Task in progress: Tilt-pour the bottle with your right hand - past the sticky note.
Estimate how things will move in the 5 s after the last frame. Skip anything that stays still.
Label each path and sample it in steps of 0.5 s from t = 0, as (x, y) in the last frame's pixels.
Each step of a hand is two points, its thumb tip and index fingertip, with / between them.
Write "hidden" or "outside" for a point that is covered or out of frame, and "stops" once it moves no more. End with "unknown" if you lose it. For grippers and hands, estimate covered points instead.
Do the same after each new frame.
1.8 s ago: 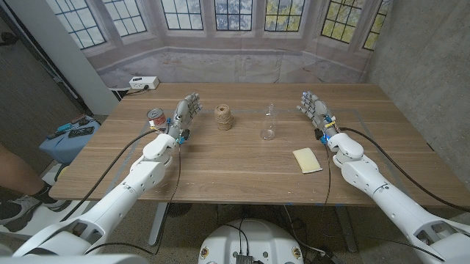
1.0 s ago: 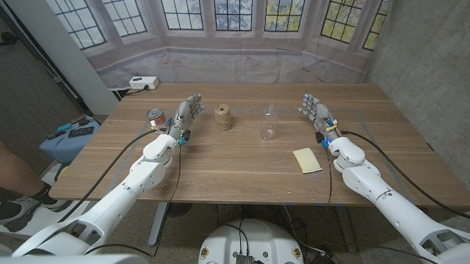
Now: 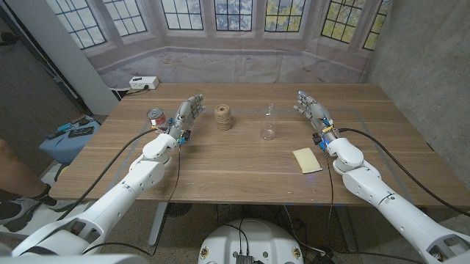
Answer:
right robot hand: (294, 107)/(299, 92) (291, 108)/(295, 93) (288, 108)/(292, 93) (285, 109)/(290, 93) (282, 107)/(286, 94) (277, 105)/(281, 95) (272, 108)/(276, 97) (268, 113)/(273, 99) (266, 115)/(272, 100) (265, 118)/(271, 101) (263, 120)/(271, 104)

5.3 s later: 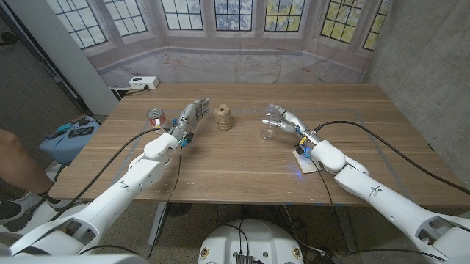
right robot hand: (262, 122)/(270, 105) (261, 123)/(269, 106) (259, 124)/(266, 107) (257, 125)/(263, 109) (257, 126)/(261, 110) (258, 126)/(261, 112) (258, 127)/(260, 113) (258, 126)/(259, 113) stops

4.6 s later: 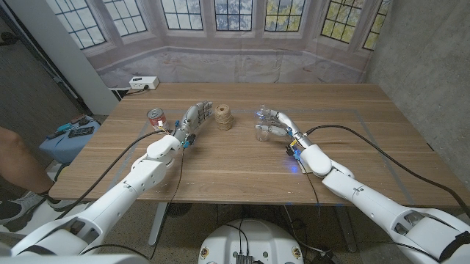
clear plastic bottle: (262, 124) (262, 122) (263, 121) (264, 120) (267, 120) (269, 119) (271, 115) (272, 111) (274, 109) stops
left robot hand: (205, 103)/(211, 103) (205, 103)/(211, 103) (204, 103)/(211, 102) (203, 102)/(210, 101) (201, 101)/(206, 100) (197, 98)/(203, 96) stops
right robot hand: (256, 127)/(257, 114) (255, 125)/(256, 112) (255, 124)/(256, 110) (257, 122)/(257, 109) (258, 123)/(259, 109) (261, 122)/(261, 109) (263, 120)/(263, 104) (265, 115)/(265, 100) (266, 113)/(266, 97) stops

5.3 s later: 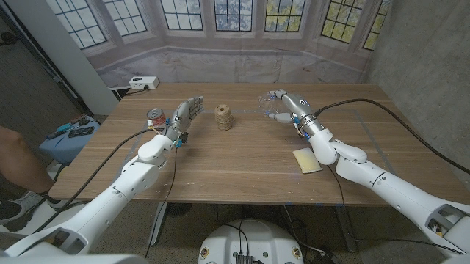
clear plastic bottle: (274, 106) (274, 106) (274, 107) (275, 109) (276, 111) (277, 111) (278, 112) (279, 113) stops
right robot hand: (267, 115)/(267, 94) (265, 115)/(265, 94) (267, 115)/(265, 94) (268, 115)/(266, 94) (270, 117)/(265, 96) (271, 118)/(265, 96) (272, 118)/(265, 98) (275, 119)/(265, 100) (277, 120)/(265, 103) stops

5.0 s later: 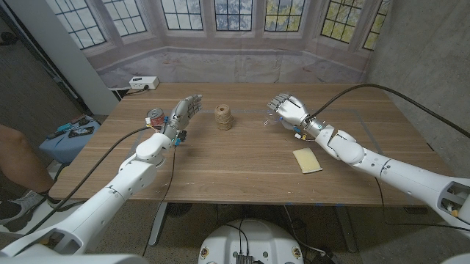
clear plastic bottle: (282, 114) (282, 115) (283, 115) (283, 114) (282, 112) (280, 109) (278, 107) (276, 106) (274, 105) stops
right robot hand: (280, 120)/(267, 105) (280, 120)/(268, 105) (279, 121)/(268, 105) (278, 120)/(268, 102) (278, 117)/(270, 98) (276, 116)/(270, 96) (272, 115)/(269, 96) (270, 115)/(268, 95) (267, 114)/(267, 95) stops

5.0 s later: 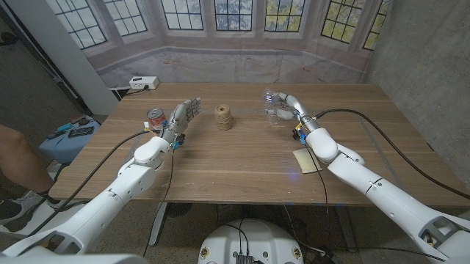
clear plastic bottle: (271, 107) (272, 109) (272, 111) (272, 114) (272, 116) (272, 118) (272, 119) stops
right robot hand: (264, 111)/(266, 98) (264, 112)/(267, 99) (265, 113)/(267, 101) (265, 115)/(268, 103) (265, 117)/(268, 105) (264, 119)/(268, 106) (264, 121)/(267, 108) (264, 121)/(267, 109) stops

